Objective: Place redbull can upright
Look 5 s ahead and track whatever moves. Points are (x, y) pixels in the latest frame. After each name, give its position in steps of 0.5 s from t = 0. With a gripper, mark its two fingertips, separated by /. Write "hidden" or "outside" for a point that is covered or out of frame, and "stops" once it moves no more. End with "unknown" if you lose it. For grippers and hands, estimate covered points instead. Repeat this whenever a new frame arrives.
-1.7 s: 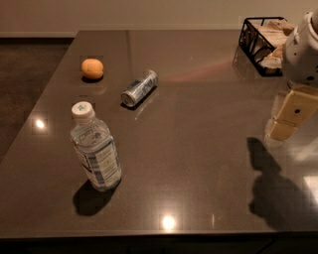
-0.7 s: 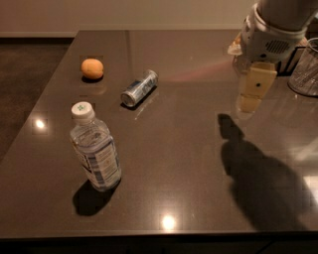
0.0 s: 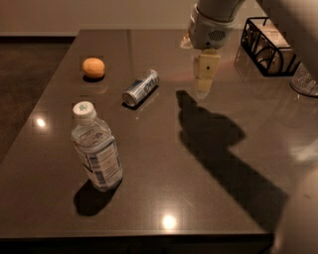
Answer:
silver and blue Red Bull can: (140, 88) (140, 88) (140, 88) (140, 88) (140, 88) (140, 88) (140, 89) (141, 89) (142, 85) (151, 75) (159, 66)
robot gripper: (201, 96)/(182, 46) (179, 91)/(157, 46) (165, 89)/(139, 49) (161, 90)/(129, 53) (163, 91)/(126, 58) (169, 90)/(127, 62) (165, 88)/(136, 71) (159, 85)/(144, 77) (160, 79)/(144, 72) (168, 67)/(150, 61) (176, 56)/(156, 50)

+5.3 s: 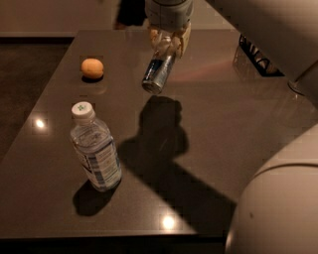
silver and blue Red Bull can: (160, 65) (168, 61) (176, 56) (176, 51) (175, 45) (172, 43) (168, 44) (169, 46) (172, 52) (180, 64) (174, 67)
robot gripper: (177, 55)/(158, 49) (184, 50)/(163, 45) (190, 44)/(169, 37) (186, 35)/(166, 30) (183, 26)/(163, 23) (178, 20)/(159, 21) (173, 16)/(155, 22) (174, 18)/(156, 23) (177, 23)/(160, 28) (185, 38)/(170, 43) (179, 41)/(163, 50)

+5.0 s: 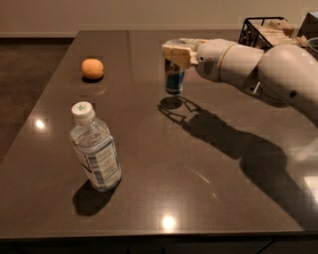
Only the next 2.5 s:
silver and blue Red Bull can: (174, 67) (165, 69) (159, 74) (158, 77) (158, 79) (158, 81)
robot gripper: (179, 41)/(163, 50) (169, 42)/(151, 55) (162, 47)/(145, 61) (162, 51)/(144, 64) (162, 54)/(144, 66) (162, 55)/(144, 68)

